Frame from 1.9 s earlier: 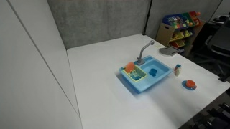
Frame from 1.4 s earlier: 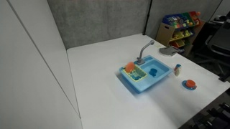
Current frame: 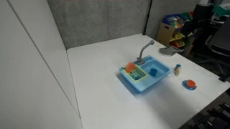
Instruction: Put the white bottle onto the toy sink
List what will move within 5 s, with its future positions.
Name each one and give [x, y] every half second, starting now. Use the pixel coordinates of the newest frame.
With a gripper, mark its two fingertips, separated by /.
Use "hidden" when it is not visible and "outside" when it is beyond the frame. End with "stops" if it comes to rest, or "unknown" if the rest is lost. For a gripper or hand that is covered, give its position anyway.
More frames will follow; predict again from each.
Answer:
gripper: [196, 39]/[183, 42] [188, 48]/[176, 51] [188, 52]/[175, 54] [195, 54]/[181, 55] [201, 58]/[187, 58] [203, 62]/[188, 62] [202, 62]/[187, 61] [199, 62]/[185, 60] [196, 64]/[183, 62] [194, 67]/[182, 65] [192, 70]/[180, 68]

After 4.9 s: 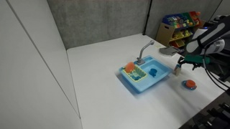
white bottle: [178, 71] [178, 71] [178, 71] [178, 71] [178, 70] [178, 65] [176, 59] [176, 58] [175, 59] [169, 60] [163, 62]
gripper: [192, 70]/[181, 68] [190, 71]/[179, 69] [187, 69]/[176, 67] [183, 70]/[175, 69] [181, 69]/[177, 68] [181, 63]/[177, 62] [179, 58]/[175, 57] [179, 57]/[175, 57] [179, 57]/[175, 57] [172, 58]/[168, 57] [166, 59]/[163, 59]

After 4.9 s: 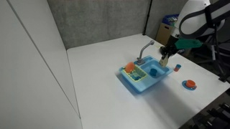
white bottle: [164, 61] [161, 65] [160, 68] [160, 72] [159, 75] [156, 75] [154, 76] [152, 76] stops
gripper: [167, 59]/[163, 59] [164, 62]/[160, 62] [162, 65]/[158, 67] [163, 69]/[159, 70] [161, 73]/[158, 74] [158, 73]/[154, 74] [155, 72]/[152, 73] [154, 73]/[151, 74] [155, 72]/[149, 74] [157, 68]/[147, 70] [162, 60]/[151, 62]

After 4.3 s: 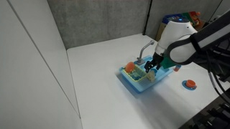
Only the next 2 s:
gripper: [157, 69]/[147, 72] [159, 63]/[148, 65] [169, 53]/[157, 55] [185, 44]/[173, 47] [206, 36]/[194, 40]

